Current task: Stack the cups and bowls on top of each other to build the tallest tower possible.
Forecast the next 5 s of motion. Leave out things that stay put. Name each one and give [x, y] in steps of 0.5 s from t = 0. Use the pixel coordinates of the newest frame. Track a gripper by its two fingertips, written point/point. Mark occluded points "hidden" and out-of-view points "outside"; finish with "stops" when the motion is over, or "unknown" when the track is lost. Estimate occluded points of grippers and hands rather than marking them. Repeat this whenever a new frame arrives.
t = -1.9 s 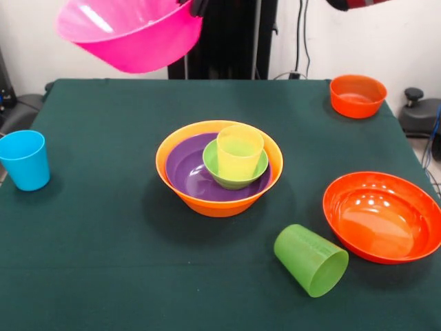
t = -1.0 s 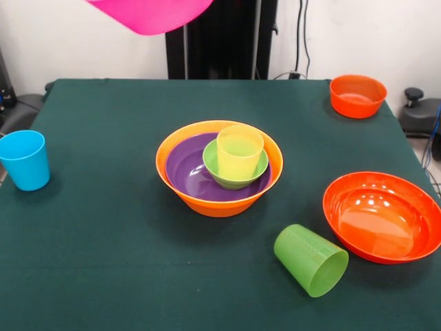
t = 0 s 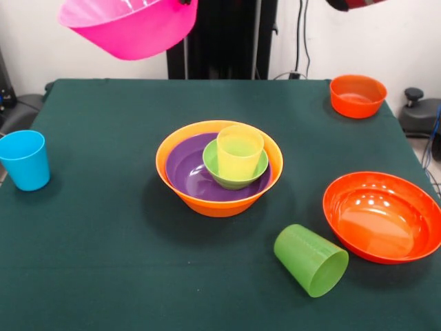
large pink bowl: [129, 8] [115, 2] [117, 0] [134, 22] [182, 80] [225, 110] [219, 94] [212, 82] [223, 74] [235, 79] [226, 85]
gripper: outside outside outside [186, 5]/[186, 5] [257, 78]/[257, 78] [308, 70]/[308, 70] [288, 51]/[288, 51] [280, 48]/[280, 48] [299, 54]/[299, 54] [305, 64]/[305, 64] [294, 75]/[294, 75]

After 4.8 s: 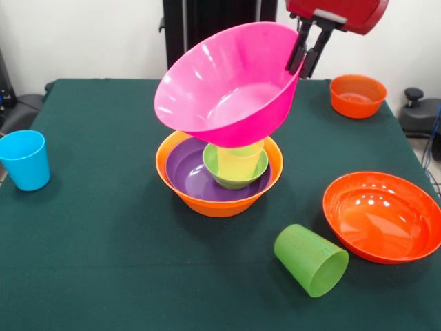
large pink bowl: [229, 85] [221, 86] [215, 77] [208, 70] [205, 67] [197, 62] [178, 61] [174, 57] [182, 53] [190, 58] [187, 63]
gripper: [300, 72]/[300, 72] [289, 74]/[289, 74] [280, 64]/[280, 64] [270, 56]/[270, 56] [268, 54]/[268, 54] [254, 47]/[254, 47] [229, 49]/[229, 49] [233, 48]/[233, 48] [243, 40]/[243, 40] [252, 42]/[252, 42] [252, 33]/[252, 33]

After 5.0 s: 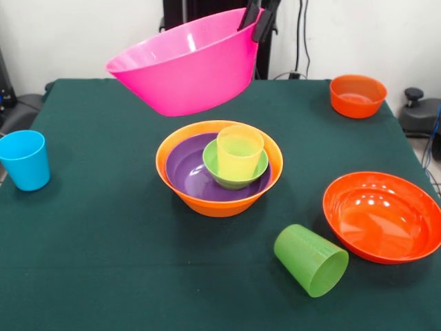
large pink bowl: [187, 63] [180, 65] [177, 69] [173, 73] [172, 76] [170, 79] [170, 82] [171, 93] [178, 130] [195, 134] [203, 137]
gripper: [252, 34]/[252, 34] [244, 29]/[244, 29] [240, 34]/[240, 34] [236, 38]/[236, 38] [234, 43]/[234, 43] [230, 48]/[230, 48] [227, 51]/[227, 51] [224, 54]/[224, 54] [234, 52]/[204, 40] [234, 48]/[202, 35] [234, 44]/[201, 32]

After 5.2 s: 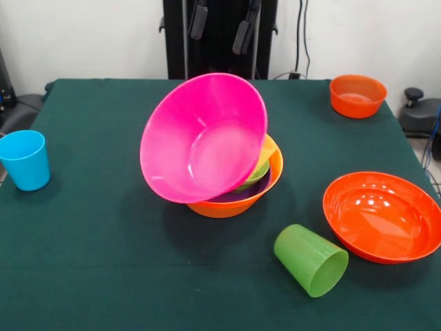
gripper: [233, 45]/[201, 33] [229, 49]/[197, 37] [189, 45]/[159, 31] [122, 46]/[95, 31] [110, 57]/[82, 41] [143, 96]/[110, 80] [164, 106]/[131, 91] [167, 104]/[132, 90] [179, 103]/[144, 89] [212, 101]/[177, 89] [230, 104]/[196, 95]

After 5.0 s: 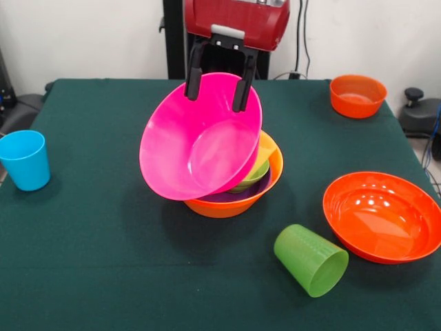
gripper: [232, 105]/[198, 95] [241, 117]/[207, 107] [239, 127]/[207, 117] [242, 129]/[210, 119] [250, 128]/[217, 119] [257, 125]/[224, 117] [291, 144]/[261, 140] [294, 150]/[265, 146] [283, 147]/[264, 145] [264, 140]/[264, 140] [243, 129]/[243, 129]

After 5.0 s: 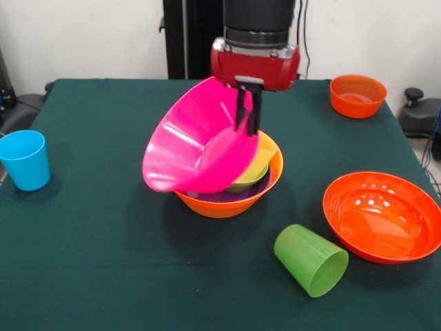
large pink bowl: [202, 137] [158, 54] [154, 24] [163, 13] [144, 24] [148, 39] [162, 53] [165, 63] [164, 73] [153, 70] [142, 61]
yellow cup: [249, 156] [240, 155] stops
gripper: [248, 134]/[248, 134] [183, 29]/[183, 29] [191, 1]/[191, 1] [195, 5]/[195, 5] [175, 18]/[175, 18] [179, 38]/[179, 38] [198, 54]/[198, 54] [203, 66]/[203, 66] [210, 82]/[210, 82] [187, 70]/[187, 70] [176, 61]/[176, 61]

